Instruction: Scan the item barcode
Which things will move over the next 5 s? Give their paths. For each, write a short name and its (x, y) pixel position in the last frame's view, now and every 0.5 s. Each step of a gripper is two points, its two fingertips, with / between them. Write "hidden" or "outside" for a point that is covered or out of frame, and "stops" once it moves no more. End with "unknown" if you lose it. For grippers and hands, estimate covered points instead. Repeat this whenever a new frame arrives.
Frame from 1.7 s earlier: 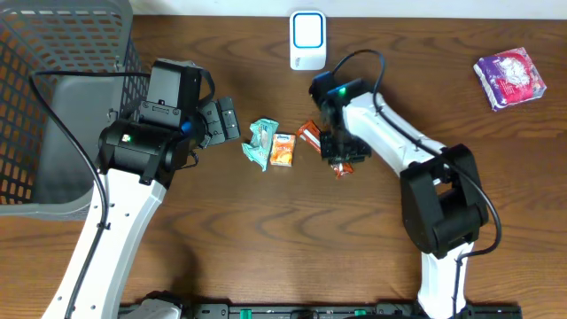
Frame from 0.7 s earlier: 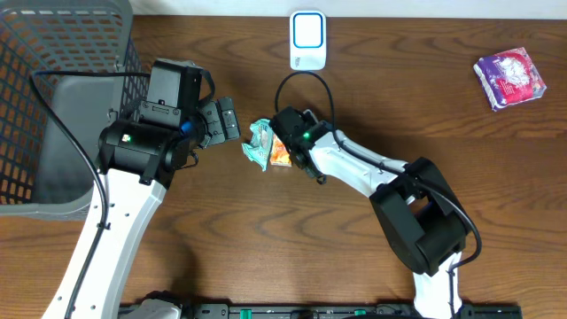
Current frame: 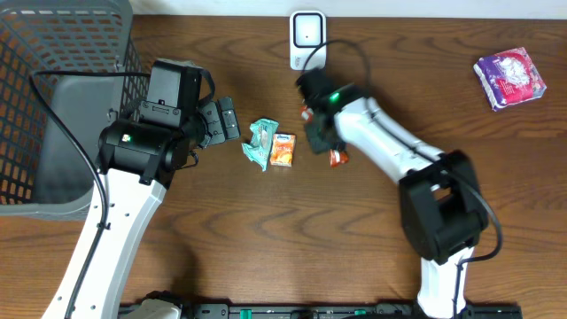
red candy bar: (322, 136) (339, 143) (351, 149) (343, 148) (335, 148) (335, 148) (336, 147) (348, 144) (360, 153) stops
robot's right gripper: (328, 139)/(328, 139) (336, 142)/(336, 142) (380, 145)/(386, 152) (339, 127)/(356, 128) (346, 128)/(370, 132) (333, 142)/(351, 150) (338, 148)/(341, 149) (357, 130)/(357, 130) (365, 136)/(365, 136) (353, 127)/(379, 128) (346, 156)/(364, 158)

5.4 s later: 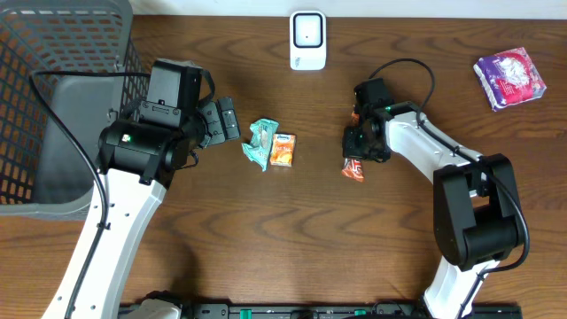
red candy bar: (355, 146) (346, 137) (340, 132) (340, 132) (336, 130) (329, 67) (325, 38) (387, 73) (478, 126) (485, 132) (488, 130)
robot's right gripper: (353, 153)/(353, 153) (347, 111)/(347, 111) (337, 114)/(357, 115) (330, 140)/(349, 140) (337, 140)/(337, 140) (326, 75)/(326, 75) (311, 50)/(311, 50) (405, 53)/(405, 53) (518, 106)/(518, 106) (474, 131)/(474, 131) (478, 140)/(486, 148)

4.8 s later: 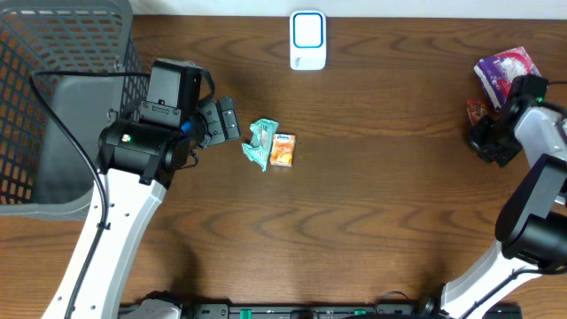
red candy bar: (485, 132) (493, 128) (501, 123) stops
robot's right gripper: (474, 149)/(479, 153) (497, 112)/(513, 124) (522, 96)/(536, 106) (511, 138)/(514, 144) (504, 121)/(511, 128) (444, 50)/(461, 59) (316, 108)/(346, 110) (297, 130)/(332, 130) (287, 145)/(308, 150) (286, 150)/(291, 152) (279, 146)/(290, 151)

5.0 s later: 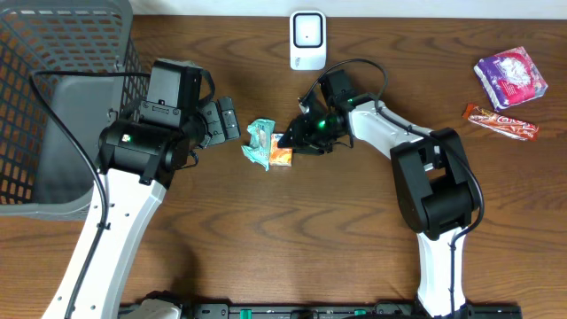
small orange packet: (281, 150) (291, 151) (301, 153) (314, 143) (332, 116) (346, 94) hidden hidden hidden (516, 116) (514, 114)
robot's right gripper: (279, 146)/(290, 151) (279, 153)/(279, 153) (309, 140)/(309, 140) (314, 162)/(314, 162) (328, 133)/(328, 133) (350, 70)/(350, 70) (334, 14)/(334, 14) (361, 40)/(361, 40) (507, 78)/(507, 78) (513, 95)/(549, 110) (441, 52)/(476, 74)

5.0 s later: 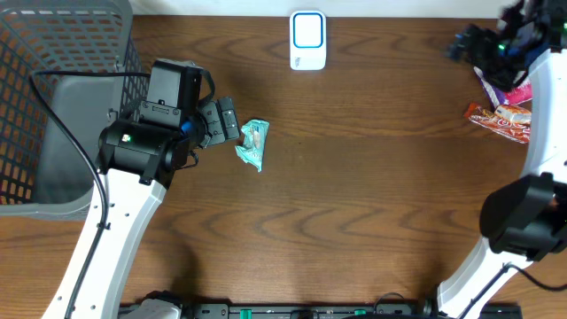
teal wrapped packet: (252, 144) (252, 144) (265, 145) (282, 144) (299, 141) (299, 141) (306, 131) (324, 122) (331, 106) (316, 48) (351, 20)
robot's right gripper: (441, 52)/(476, 74) (282, 100)/(315, 105) (241, 142)/(269, 146) (289, 150)/(316, 150) (290, 135)/(319, 135) (291, 147)/(315, 140) (305, 154)/(309, 153) (330, 123)/(332, 126) (325, 119)/(326, 121) (316, 36)/(320, 36) (329, 30)/(334, 30)

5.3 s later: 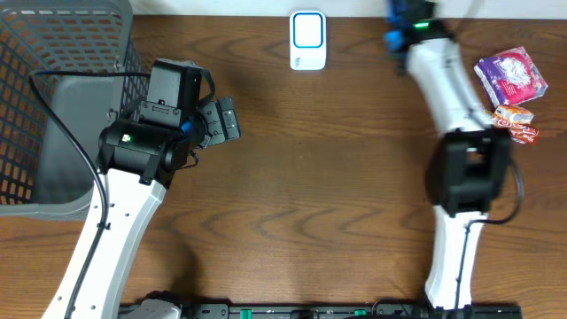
teal wrapped packet: (395, 25) (517, 113) (534, 149) hidden hidden (556, 167) stops
robot's right gripper: (424, 53)/(429, 54) (538, 107)/(542, 111) (544, 140)/(561, 155) (541, 98)/outside (459, 130)/(509, 161) (412, 190)/(458, 216) (412, 188)/(461, 207) (427, 205)/(481, 206) (418, 199)/(469, 196) (398, 186)/(447, 174) (397, 186)/(444, 177)

